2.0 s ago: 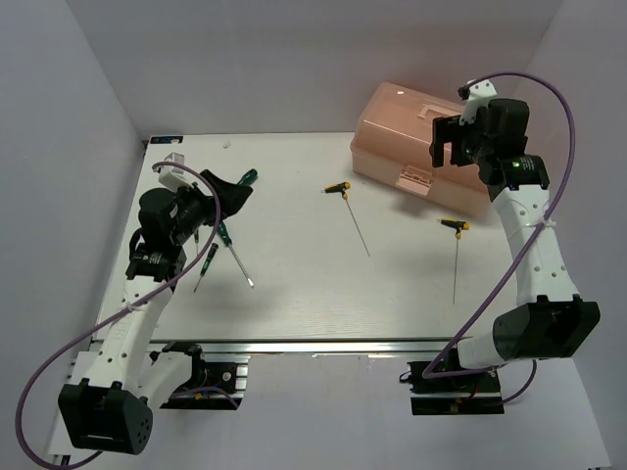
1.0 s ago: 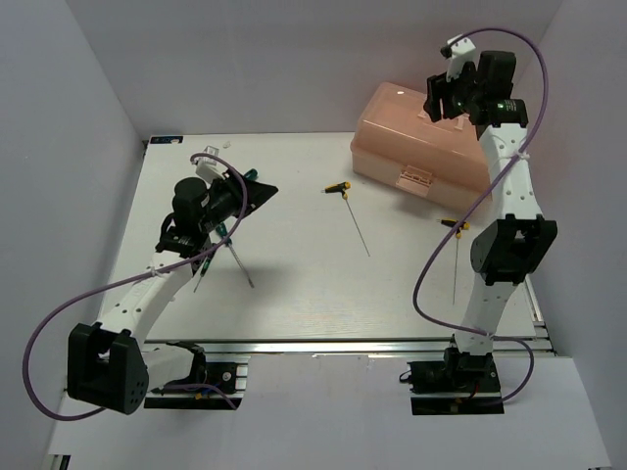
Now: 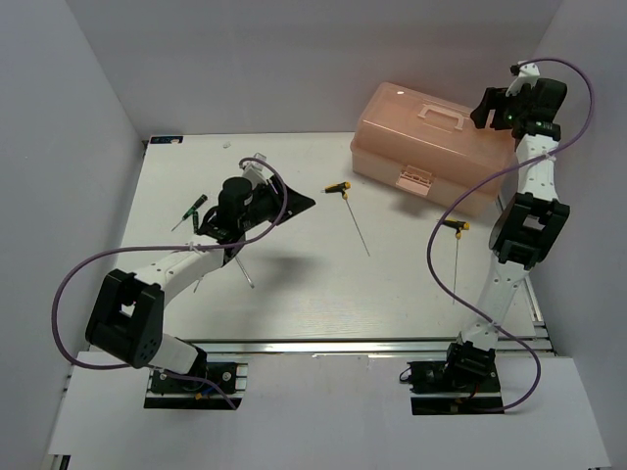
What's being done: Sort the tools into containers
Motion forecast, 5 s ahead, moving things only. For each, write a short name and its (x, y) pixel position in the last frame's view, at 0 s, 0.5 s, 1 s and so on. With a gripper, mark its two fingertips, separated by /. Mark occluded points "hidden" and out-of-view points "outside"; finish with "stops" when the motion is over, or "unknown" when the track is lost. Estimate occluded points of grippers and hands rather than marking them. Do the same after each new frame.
pink plastic toolbox: (433, 149) (432, 151) (429, 163) (412, 172) (395, 178) (379, 184) (367, 188) (359, 190) (348, 196) (340, 200) (339, 201)
yellow and black T-handle hex key: (455, 256) (455, 256) (441, 265) (428, 282) (415, 292) (411, 296) stops
yellow and black T-handle hex key: (349, 214) (349, 214) (349, 214) (348, 219) (337, 223) (327, 230) (318, 234) (312, 233) (302, 236) (296, 237) (296, 237)
robot's left gripper: (308, 205)/(314, 201) (317, 206)/(324, 202) (323, 204)/(331, 200) (345, 193)/(352, 190) (366, 141)/(373, 137) (378, 149)/(388, 140) (366, 155)/(378, 144) (357, 156)/(369, 145) (353, 163)/(366, 152) (342, 171)/(357, 160) (343, 170)/(357, 161)
robot's right gripper: (473, 114)/(497, 112) (469, 122)/(490, 116) (462, 140)/(480, 131) (443, 149)/(459, 141) (411, 158)/(427, 154) (402, 166)/(420, 163) (388, 170)/(409, 168) (380, 177)/(401, 175) (365, 184)/(386, 181) (356, 186)/(378, 185) (364, 193)/(390, 191)

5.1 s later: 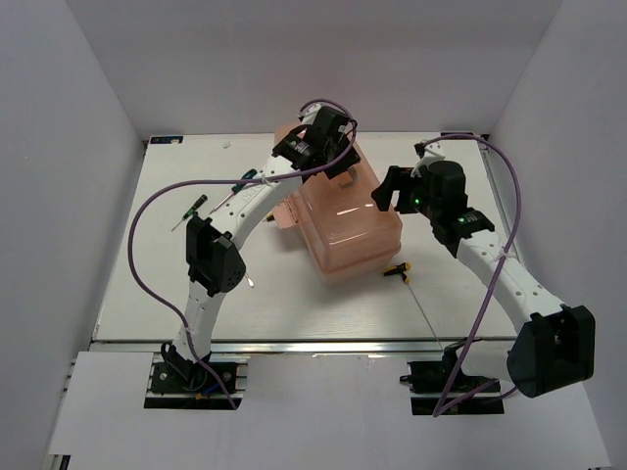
pink plastic toolbox: (339, 201) (342, 197) (342, 197) (342, 197) (342, 197) (342, 197) (342, 197) (342, 197) (342, 196) (340, 188) (348, 186)
robot's left gripper: (346, 169)/(357, 161) (351, 166)/(360, 159) (352, 164)/(359, 157) (353, 163)/(359, 156) (352, 162)/(358, 155) (352, 161)/(357, 155) (352, 161)/(357, 154) (348, 161)/(356, 151) (306, 156)/(320, 145) (260, 217)/(276, 205) (277, 195)/(292, 184)
robot's right gripper: (374, 193)/(400, 193) (380, 194)/(405, 192) (370, 186)/(393, 182) (359, 167)/(377, 165) (353, 162)/(367, 161) (353, 161)/(366, 161) (345, 171)/(359, 168) (351, 169)/(356, 169) (349, 164)/(351, 164) (360, 139)/(362, 139) (374, 139)/(375, 139)

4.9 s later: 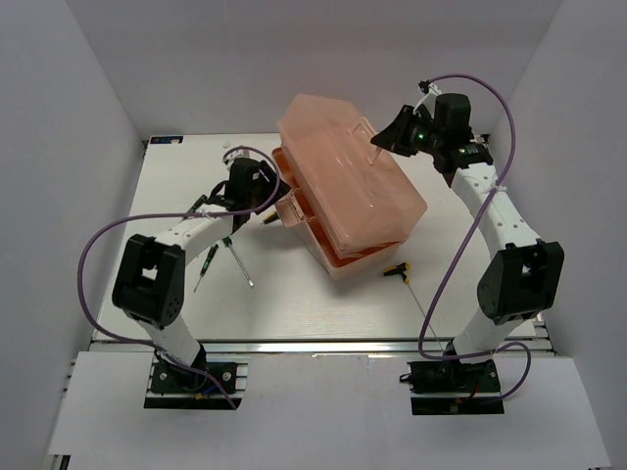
pink plastic toolbox: (348, 186) (351, 185) (360, 182) (377, 178) (378, 184) (384, 184) (389, 181) (389, 181) (388, 179) stops
yellow and black T-handle hex key: (412, 298) (412, 298) (412, 298) (412, 298) (412, 298) (412, 298) (412, 298) (412, 298) (412, 298) (407, 296) (388, 259)
robot's left gripper: (274, 198)/(289, 187) (285, 190)/(297, 182) (287, 190)/(293, 186) (286, 187)/(292, 184) (285, 186)/(291, 182) (292, 179)/(299, 175) (298, 171)/(307, 165) (279, 151)/(296, 142) (233, 191)/(253, 179) (221, 226)/(239, 212) (233, 243)/(251, 229)
robot's right gripper: (373, 138)/(375, 139) (378, 138)/(379, 138) (406, 131)/(407, 131) (443, 141)/(444, 143) (464, 119)/(476, 123) (437, 162)/(448, 147) (412, 285)/(422, 268) (403, 282)/(419, 268) (399, 284)/(410, 276) (399, 281)/(402, 279) (366, 244)/(367, 240)

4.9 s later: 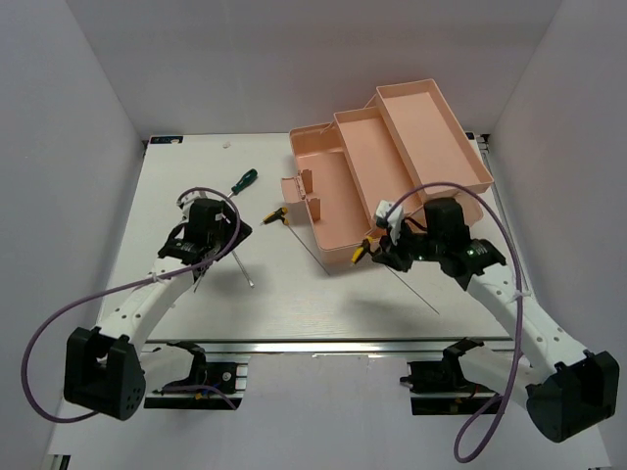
yellow and black T-handle hex key: (392, 273) (360, 143) (375, 159) (379, 170) stops
yellow and black T-handle hex key: (296, 237) (296, 237) (296, 237) (296, 237) (296, 237) (277, 259) (312, 160) (368, 159) (377, 169) stops
robot's left gripper: (231, 242)/(249, 228) (246, 236)/(262, 222) (260, 230)/(276, 218) (273, 230)/(288, 218) (281, 220)/(287, 215) (266, 239)/(268, 238) (296, 146)/(298, 145) (362, 137)/(363, 136) (356, 134)/(362, 130) (176, 190)/(195, 175) (161, 260)/(183, 242)
robot's right gripper: (372, 256)/(373, 253) (353, 118)/(356, 116) (366, 127)/(375, 123) (373, 140)/(393, 130) (379, 149)/(399, 140) (384, 153)/(404, 144) (408, 153)/(408, 153) (412, 161)/(412, 161) (385, 184)/(396, 171) (276, 253)/(284, 239) (228, 248)/(246, 235)

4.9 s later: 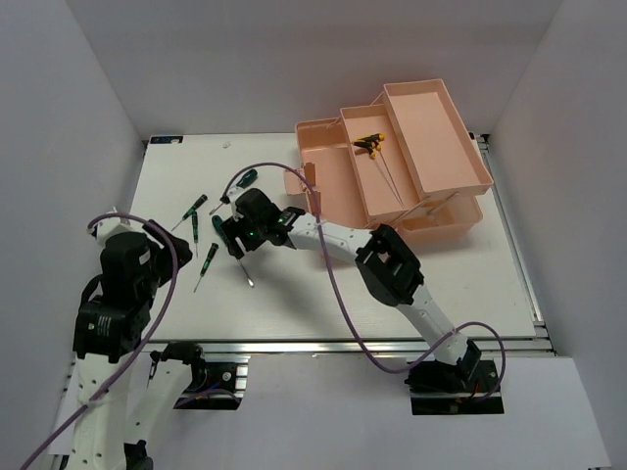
long green-handled screwdriver: (232, 250) (232, 250) (235, 250) (259, 248) (266, 231) (349, 136) (402, 139) (436, 149) stops
robot's left gripper: (162, 259)/(184, 241) (160, 272)/(181, 253) (162, 275)/(183, 255) (176, 284)/(196, 266) (192, 277)/(213, 261) (196, 255)/(220, 247) (205, 239)/(229, 232) (219, 180)/(239, 180) (227, 185)/(243, 188) (240, 189)/(245, 191) (243, 191)/(249, 191)
robot's right gripper: (230, 251)/(248, 237) (220, 239)/(238, 228) (223, 241)/(235, 232) (248, 241)/(252, 236) (250, 231)/(253, 226) (331, 126)/(336, 124) (447, 102)/(454, 102) (423, 136)/(442, 131) (434, 123)/(459, 111) (425, 142)/(447, 131) (405, 154)/(421, 141)

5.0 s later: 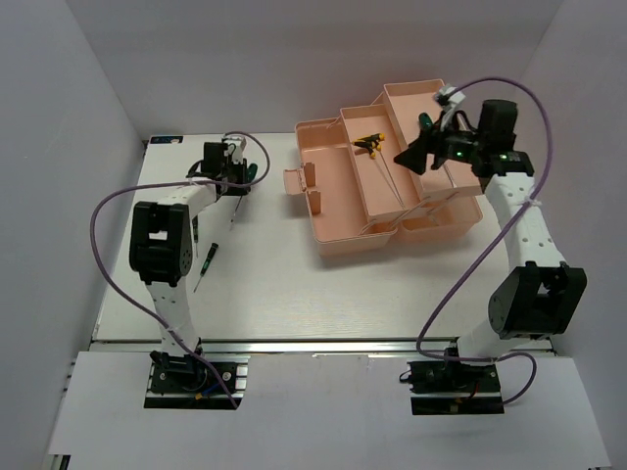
long green-handled screwdriver: (436, 149) (436, 149) (436, 149) hidden hidden (436, 149) (436, 153) (431, 163) stops
medium green-handled screwdriver: (243, 193) (253, 188) (276, 202) (321, 162) (373, 124) (448, 112) (445, 145) (440, 152) stops
small black and green screwdriver: (206, 267) (206, 267) (206, 267) (206, 267) (206, 267) (206, 267) (206, 267) (206, 267) (207, 267) (216, 264) (227, 258)
robot's left gripper: (243, 188)/(249, 188) (253, 183)/(258, 183) (279, 192)/(283, 192) (278, 192)/(286, 191) (249, 182)/(267, 180) (237, 208)/(257, 206) (215, 223)/(240, 218) (214, 244)/(231, 241) (202, 252)/(220, 250) (213, 249)/(215, 249) (241, 210)/(243, 209)
robot's right gripper: (394, 157)/(407, 145) (305, 188)/(319, 180) (267, 179)/(282, 175) (271, 173)/(278, 172) (382, 94)/(392, 93) (445, 94)/(458, 90) (425, 132)/(446, 124) (412, 132)/(436, 117) (387, 163)/(392, 155) (384, 174)/(389, 166) (383, 177)/(390, 166)

